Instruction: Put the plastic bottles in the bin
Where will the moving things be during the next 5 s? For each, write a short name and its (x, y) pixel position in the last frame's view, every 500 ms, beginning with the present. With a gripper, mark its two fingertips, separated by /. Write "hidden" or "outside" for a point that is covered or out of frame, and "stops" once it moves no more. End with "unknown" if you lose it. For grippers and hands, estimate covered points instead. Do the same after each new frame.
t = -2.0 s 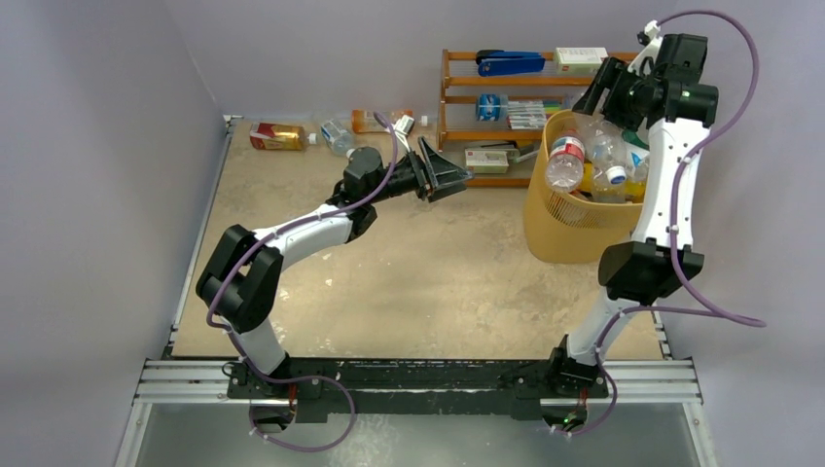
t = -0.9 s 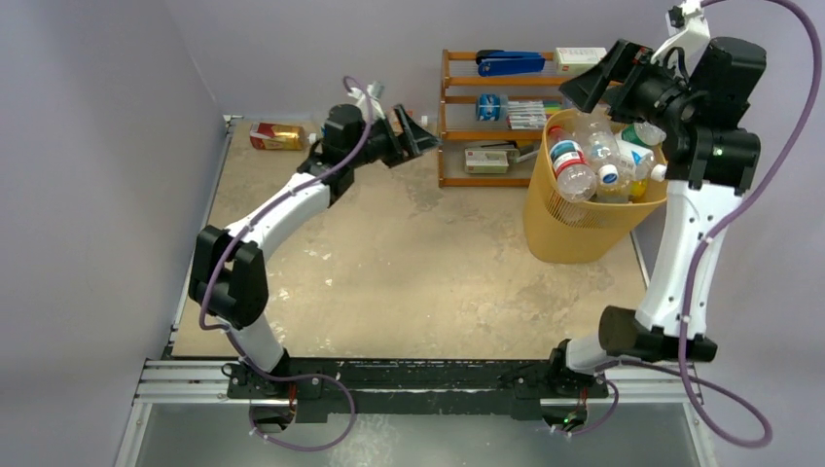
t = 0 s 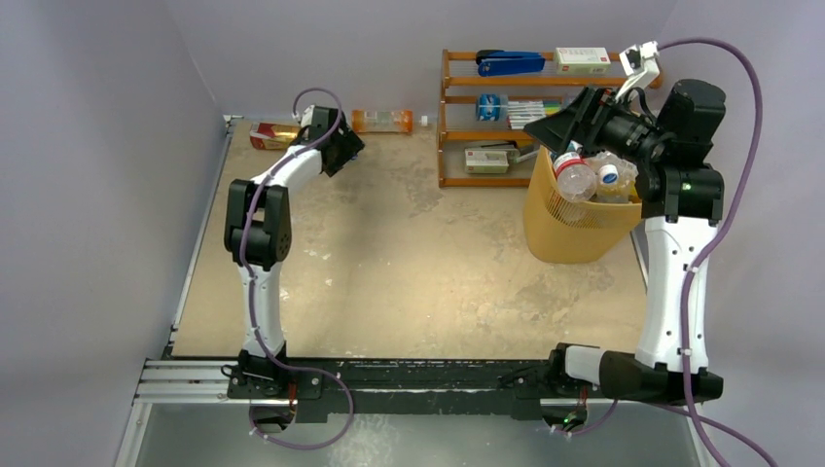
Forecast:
clear bottle with blue-green label: hidden hidden hidden (346, 142) (397, 125) (466, 109) (508, 112) (532, 128) (541, 130) (551, 120) (577, 99)
left gripper: (363, 144)/(348, 160) (365, 143)/(347, 161) (360, 150)/(343, 168) (361, 160)/(344, 176) (406, 157)/(393, 169) (465, 157)/(453, 169) (503, 165)/(489, 178) (531, 180)/(518, 190) (537, 181)/(524, 191) (542, 172)/(529, 184) (526, 158)/(518, 171)
right gripper: (525, 128)/(557, 152) (521, 135)/(553, 160) (520, 138)/(553, 163) (522, 143)/(556, 169) (522, 146)/(558, 173) (522, 131)/(557, 158) (520, 122)/(554, 147) (522, 120)/(557, 149) (534, 123)/(568, 147) (535, 117)/(573, 139) (564, 94)/(596, 117)

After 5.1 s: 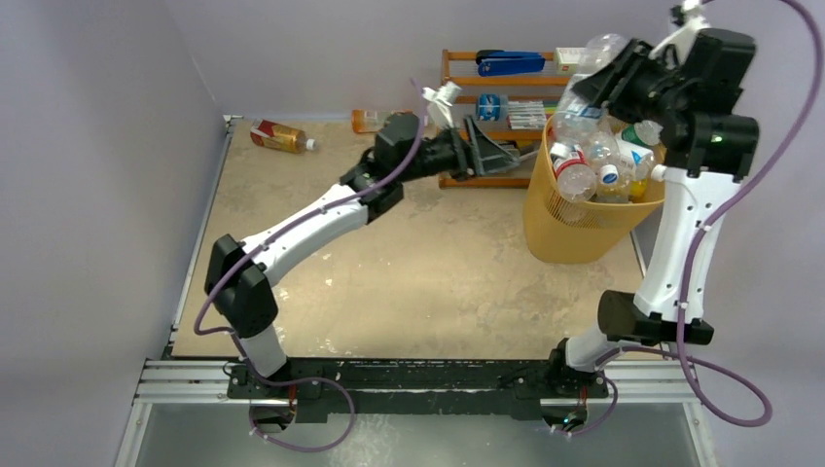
clear bottle with blue-green label: (584, 93) (643, 118) (651, 116) (637, 116) (631, 122) (632, 138) (634, 159) (635, 174) (635, 174) hidden (635, 174)
left gripper: (522, 154)/(516, 168) (467, 147)/(458, 159) (464, 155)/(454, 166) (465, 156)/(454, 168) (465, 156)/(454, 169) (465, 156)/(453, 169) (465, 155)/(453, 168) (451, 146)/(438, 161) (380, 111)/(364, 134) (329, 127)/(315, 157) (320, 131)/(311, 170)
right gripper: (572, 88)/(602, 111) (634, 109)/(660, 129) (641, 107)/(668, 129) (624, 110)/(653, 130) (614, 115)/(646, 133) (618, 113)/(650, 133) (627, 105)/(657, 128) (624, 97)/(654, 125) (549, 109)/(585, 143) (479, 145)/(516, 166) (463, 155)/(499, 172)

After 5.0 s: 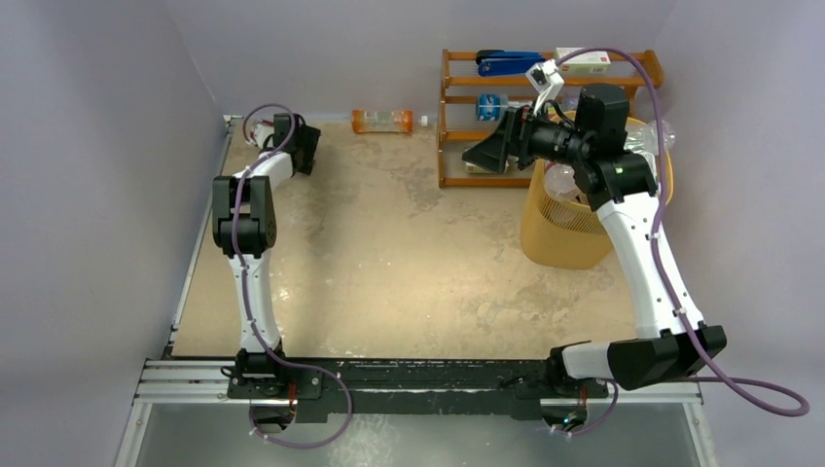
amber tea bottle with red label: hidden (283, 137) (289, 140) (325, 151) (377, 142) (422, 131) (457, 131) (481, 127) (505, 124) (529, 120) (553, 116)
left gripper: (320, 132)/(311, 172) (316, 132)/(311, 167) (322, 146)/(313, 173) (347, 174)/(335, 192) (393, 180)/(380, 192) (431, 179)/(422, 191) (454, 176)/(447, 188) (463, 160)/(457, 174) (473, 145)/(466, 159) (483, 129)/(475, 145) (492, 113)/(485, 130)
right gripper: (462, 156)/(498, 173) (460, 160)/(496, 177) (460, 165)/(496, 182) (466, 172)/(502, 191) (471, 171)/(507, 190) (469, 158)/(505, 176) (476, 145)/(512, 165) (493, 138)/(529, 157) (510, 131)/(545, 149) (527, 123)/(562, 141) (544, 116)/(578, 133)

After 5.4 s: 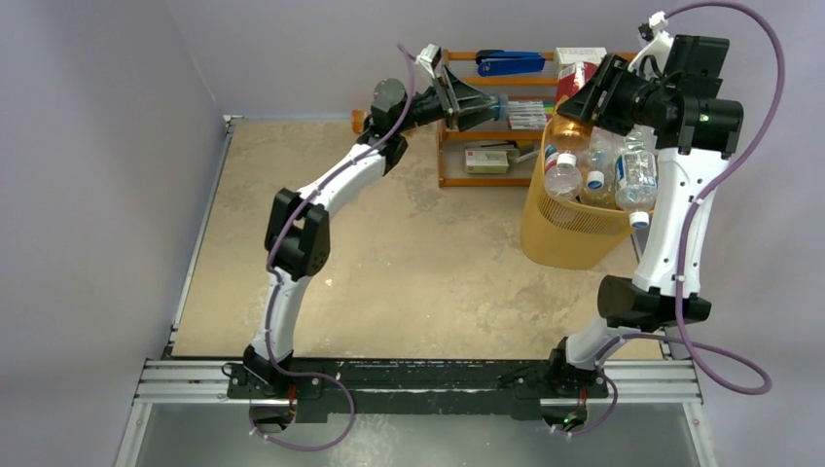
amber tea bottle with red label: (572, 114) (573, 119) (575, 125) (552, 148) (520, 179) (480, 209) (436, 237) (417, 229) (406, 225) (396, 221) (394, 221)
left gripper: (500, 101)/(492, 119) (520, 105)/(512, 122) (540, 109)/(532, 124) (545, 110)/(538, 125) (545, 110)/(538, 124) (518, 114)/(511, 128) (479, 120)/(473, 133) (469, 129)/(462, 142) (459, 133)/(452, 146) (450, 138)/(442, 151) (451, 137)/(442, 151)
right gripper: (558, 110)/(592, 126) (558, 114)/(593, 131) (558, 119)/(594, 135) (560, 120)/(597, 136) (563, 119)/(601, 135) (558, 112)/(594, 127) (550, 102)/(583, 117) (522, 107)/(550, 118) (522, 118)/(547, 127) (522, 128)/(544, 135) (529, 140)/(547, 142)

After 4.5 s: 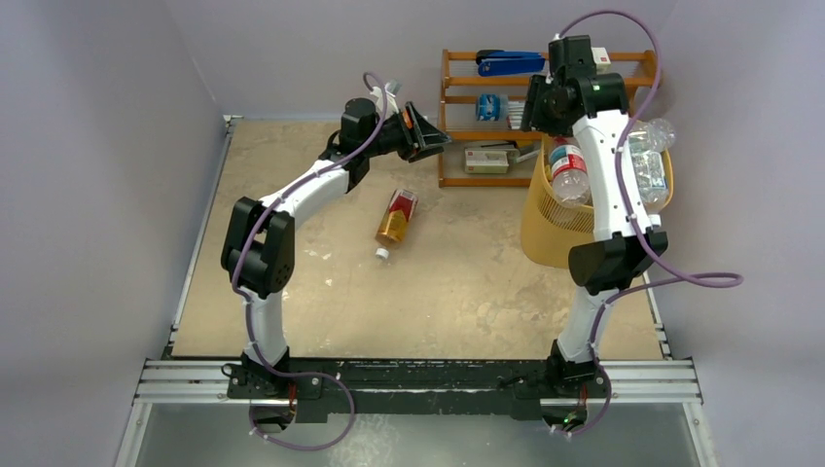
yellow plastic bin: (590, 192) (586, 193) (583, 194) (583, 194) (581, 194) (564, 206) (547, 220) stops
clear water bottle with red label: (567, 169) (568, 171) (568, 174) (566, 174) (565, 175) (577, 190) (562, 218) stops
left gripper: (450, 138)/(442, 151) (451, 137)/(442, 151) (450, 138)/(442, 151) (449, 138)/(442, 151) (452, 138)/(442, 152) (449, 140)/(440, 154) (445, 150)/(433, 166) (443, 154)/(430, 170) (421, 175)/(398, 185) (402, 204)/(382, 211) (403, 214)/(379, 215)
right gripper: (522, 128)/(544, 135) (529, 140)/(547, 142) (517, 149)/(536, 150) (512, 138)/(534, 141) (517, 144)/(536, 145) (520, 160)/(541, 160) (488, 192)/(515, 189) (486, 166)/(519, 169) (458, 155)/(492, 168) (458, 164)/(496, 188) (461, 176)/(498, 201)

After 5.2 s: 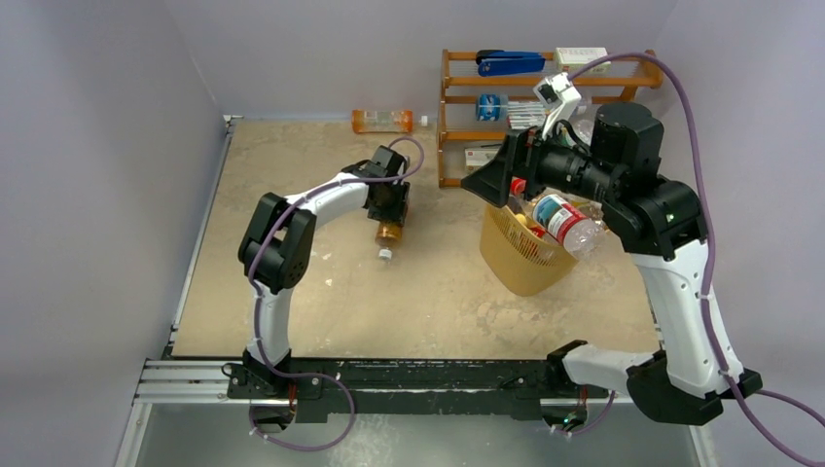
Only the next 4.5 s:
amber tea bottle with red label: (391, 222) (418, 155) (468, 136) (493, 143) (512, 154) (513, 155) (518, 158) (522, 161) stops
clear bottle with blue-white cap: hidden (552, 172) (552, 172) (559, 173) (567, 174) stops
left gripper: (405, 218)/(378, 217) (431, 142)/(416, 164) (486, 131)/(460, 165) (512, 146)/(486, 180) (533, 163)/(510, 197) (534, 164)/(511, 197) (540, 169)/(517, 204) (531, 167)/(518, 201) (510, 156)/(519, 189) (494, 147)/(520, 179)
right gripper: (462, 182)/(499, 206) (478, 179)/(519, 211) (515, 173)/(557, 217) (525, 178)/(567, 226) (531, 186)/(571, 235) (532, 188)/(574, 238) (532, 192)/(572, 242) (531, 194)/(571, 245) stops

